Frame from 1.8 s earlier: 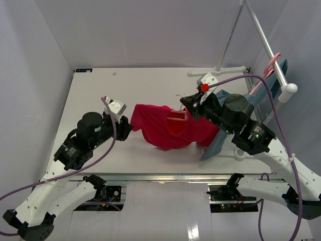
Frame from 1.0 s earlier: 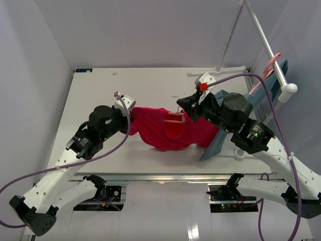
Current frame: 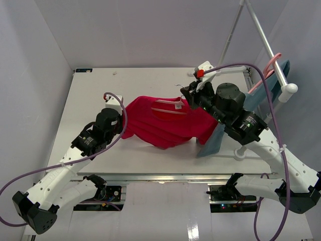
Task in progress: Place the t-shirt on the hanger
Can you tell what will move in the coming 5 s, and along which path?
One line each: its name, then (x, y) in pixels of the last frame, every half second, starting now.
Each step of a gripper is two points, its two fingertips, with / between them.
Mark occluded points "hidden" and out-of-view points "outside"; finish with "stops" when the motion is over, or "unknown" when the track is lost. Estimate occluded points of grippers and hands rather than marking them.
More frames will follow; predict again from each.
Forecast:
red t-shirt: (170, 121) (172, 123) (167, 129) (165, 133) (162, 135) (159, 135) (154, 133) (154, 131) stops
pink hanger with metal hook: (176, 106) (175, 106) (168, 118) (163, 125) (160, 125) (157, 125) (151, 121) (150, 118) stops
robot's left gripper: (120, 120)/(120, 120) (118, 114)/(126, 116) (146, 112)/(150, 118) (155, 119)/(157, 126) (158, 123)/(158, 125) (156, 124)/(156, 124) (150, 120)/(150, 120) (149, 118)/(149, 118) stops
robot's right gripper: (182, 88)/(182, 88) (178, 91)/(178, 91) (166, 104)/(166, 104) (160, 110)/(160, 110) (157, 111)/(157, 111) (158, 108)/(162, 102) (175, 105)/(181, 102) (166, 114)/(173, 109) (163, 113)/(164, 113) (169, 106)/(169, 106) (175, 100)/(175, 100)

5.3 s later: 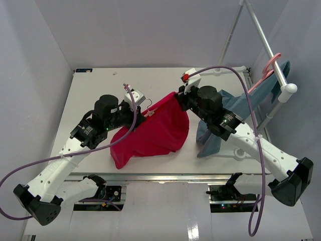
red t-shirt: (151, 132) (149, 133) (146, 135) (146, 135) (148, 132) (146, 136) (144, 140) (148, 141) (152, 141) stops
pink hanger with metal hook: (147, 116) (144, 117) (142, 119) (142, 119) (141, 119) (141, 121) (145, 123) (152, 127) (156, 128) stops
robot's left gripper: (145, 117)/(145, 118) (142, 120)/(142, 120) (142, 119)/(142, 119) (141, 121)/(141, 121) (139, 122)/(139, 122) (139, 123)/(139, 123) (141, 126)/(141, 126) (146, 130)/(146, 131) (151, 132)/(151, 132) (152, 133)/(152, 133) (152, 135)/(152, 136)
robot's right gripper: (176, 94)/(176, 94) (174, 101)/(178, 97) (170, 112)/(175, 106) (173, 104)/(173, 104) (184, 89)/(184, 89) (181, 95)/(183, 93) (183, 95)/(189, 89) (172, 114)/(175, 101) (170, 115)/(173, 102) (164, 123)/(165, 109) (150, 124)/(151, 113)

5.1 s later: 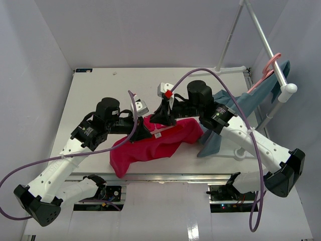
red t-shirt: (153, 142) (156, 140) (161, 132) (168, 119) (172, 120) (168, 131) (168, 132) (168, 134) (166, 135) (163, 136) (160, 138)
pink hanger with metal hook: (157, 131) (160, 127) (164, 116) (166, 101) (168, 103) (168, 117) (169, 123) (169, 124) (167, 125) (163, 126) (157, 128)
robot's left gripper: (152, 135)/(152, 135) (151, 126)/(153, 131) (133, 109)/(139, 115) (127, 106)/(134, 112) (131, 110)/(138, 117) (141, 111)/(147, 120) (143, 113)/(148, 125) (148, 121)/(152, 134) (153, 130)/(153, 130) (147, 135)/(147, 135) (143, 137)/(143, 137)
robot's right gripper: (149, 120)/(149, 118) (153, 120)/(153, 120) (158, 109)/(158, 109) (159, 67)/(159, 67) (159, 94)/(159, 94) (159, 106)/(159, 106) (159, 114)/(159, 114) (160, 116)/(160, 116) (159, 116)/(159, 116) (161, 124)/(161, 111) (167, 128)/(167, 115)

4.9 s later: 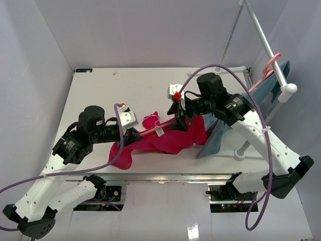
red t-shirt: (160, 138) (160, 139) (159, 138) (166, 126) (171, 111) (187, 100) (203, 91) (216, 86) (223, 84) (229, 79) (236, 75)
pink hanger with metal hook: (157, 128) (157, 128) (156, 126) (160, 108) (172, 87) (196, 71) (216, 61) (234, 56) (248, 54) (255, 51) (260, 49)
robot's left gripper: (143, 137)/(143, 137) (142, 137)/(142, 137) (140, 128)/(143, 134) (132, 107)/(146, 116) (133, 118)/(147, 119) (135, 123)/(149, 124) (143, 136)/(156, 138) (144, 138)/(157, 142) (144, 138)/(157, 143) stops
robot's right gripper: (166, 128)/(167, 114) (169, 126)/(168, 121) (169, 127)/(169, 126) (170, 115)/(170, 114) (176, 98)/(177, 98) (194, 88)/(195, 88) (204, 84)/(206, 84) (216, 76)/(218, 77) (227, 72)/(228, 72) (232, 64)/(233, 64) (240, 61)/(241, 62)

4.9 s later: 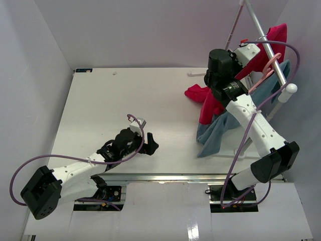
red t-shirt: (236, 75) (235, 78) (234, 79) (234, 76) (233, 73) (234, 69) (238, 69) (239, 72) (238, 79) (236, 79) (235, 81)
robot's left gripper: (145, 140)/(158, 145) (145, 141)/(158, 146) (146, 141)/(159, 146) (147, 141)/(160, 146) (149, 143)/(162, 149) (150, 143)/(162, 149) (151, 144)/(162, 150) (151, 144)/(162, 150) (151, 143)/(163, 149) (150, 142)/(162, 148) (147, 138)/(159, 145)
robot's right gripper: (240, 61)/(241, 62) (241, 64)/(242, 65) (239, 66)/(240, 67) (238, 64)/(239, 65) (235, 59)/(235, 60) (236, 54)/(237, 55) (243, 53)/(244, 54) (241, 58)/(242, 59) (239, 52)/(246, 62) (230, 53)/(246, 66) (221, 68)/(241, 75)

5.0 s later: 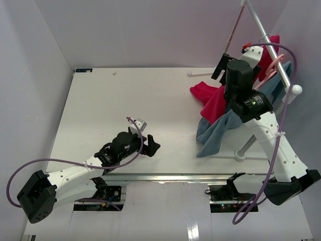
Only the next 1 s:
robot's left gripper: (147, 138)/(159, 145) (146, 137)/(158, 144) (142, 133)/(154, 141)
robot's right gripper: (221, 68)/(241, 75) (184, 91)/(202, 86) (173, 134)/(187, 125)

